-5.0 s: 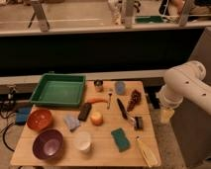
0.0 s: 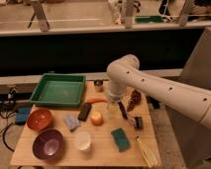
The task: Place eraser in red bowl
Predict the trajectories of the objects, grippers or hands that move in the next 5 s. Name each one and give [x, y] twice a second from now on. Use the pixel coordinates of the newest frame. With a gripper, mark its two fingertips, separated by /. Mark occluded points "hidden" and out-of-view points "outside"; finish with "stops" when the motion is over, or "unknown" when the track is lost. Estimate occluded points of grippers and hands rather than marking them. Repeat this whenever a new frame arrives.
robot's right gripper: [111, 119]/[105, 97] [105, 119]/[100, 98] [101, 120]/[96, 99] [95, 121]/[91, 101] [91, 121]/[87, 101] [87, 119]/[83, 103] [86, 120]/[80, 101] [83, 119]/[77, 100] [83, 118]/[78, 100] [84, 117]/[78, 100] [90, 113]/[78, 99]

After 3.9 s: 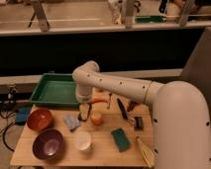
robot's right gripper: [83, 118]/[78, 100] [83, 118]/[78, 100] [89, 114]/[79, 99] [92, 111]/[73, 102] [91, 111]/[70, 106] [90, 108]/[69, 106] [92, 108]/[72, 108] [93, 112]/[73, 112] [91, 114]/[70, 115] [91, 113]/[71, 113] [91, 114]/[71, 113]

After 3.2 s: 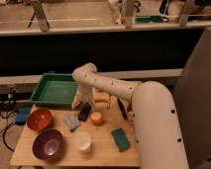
black eraser: [85, 112] [85, 112] [85, 112] [84, 112] [84, 112] [84, 112] [84, 111] [84, 110] [83, 108] [83, 107] [83, 105]
robot's right gripper: [93, 109]/[73, 109] [92, 113]/[72, 114] [91, 114]/[70, 115] [91, 113]/[71, 113] [91, 114]/[73, 114] [89, 114]/[77, 114] [84, 114]/[82, 114] [83, 112]/[81, 113] [80, 112]/[79, 112] [78, 110]/[76, 111] [74, 109]/[73, 110]

